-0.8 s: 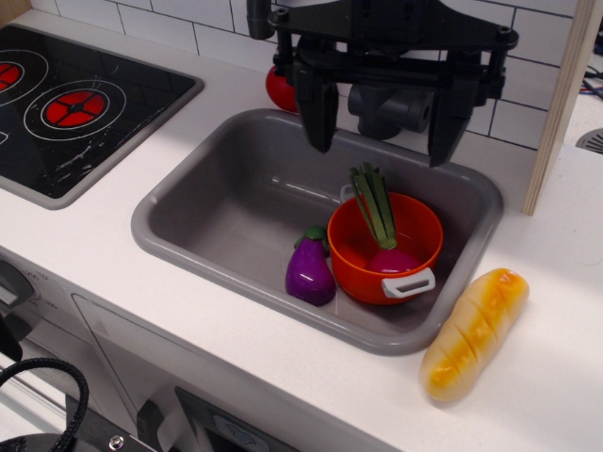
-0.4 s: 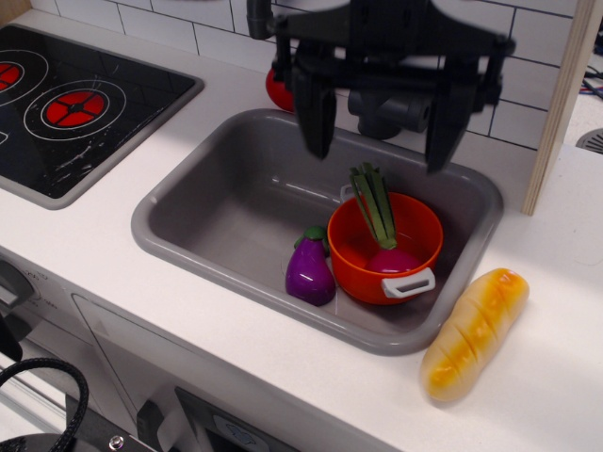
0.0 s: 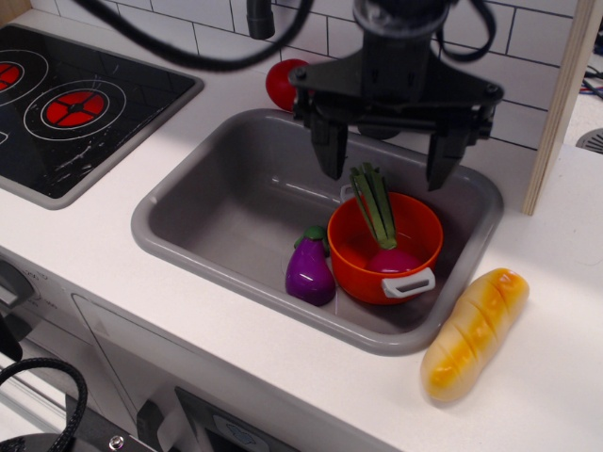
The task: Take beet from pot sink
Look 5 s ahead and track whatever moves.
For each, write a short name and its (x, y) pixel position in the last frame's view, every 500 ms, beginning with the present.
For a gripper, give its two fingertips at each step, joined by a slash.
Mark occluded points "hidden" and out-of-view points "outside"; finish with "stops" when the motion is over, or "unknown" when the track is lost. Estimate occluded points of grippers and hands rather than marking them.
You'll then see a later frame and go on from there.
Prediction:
toy beet with green stalks: (383, 228) (383, 228) (383, 228) (387, 227) (393, 225) (381, 188) (328, 146) (259, 167) (225, 203) (227, 219) (233, 226)
black robot gripper: (334, 179)/(433, 190) (332, 199)/(420, 197) (342, 226)/(423, 218) (363, 237)/(424, 232) (380, 228)/(409, 226) (371, 191)/(388, 188) (318, 150)/(335, 148) (251, 172)/(268, 171) (218, 209)/(236, 209) (202, 218)/(250, 218) (190, 217)/(268, 218)

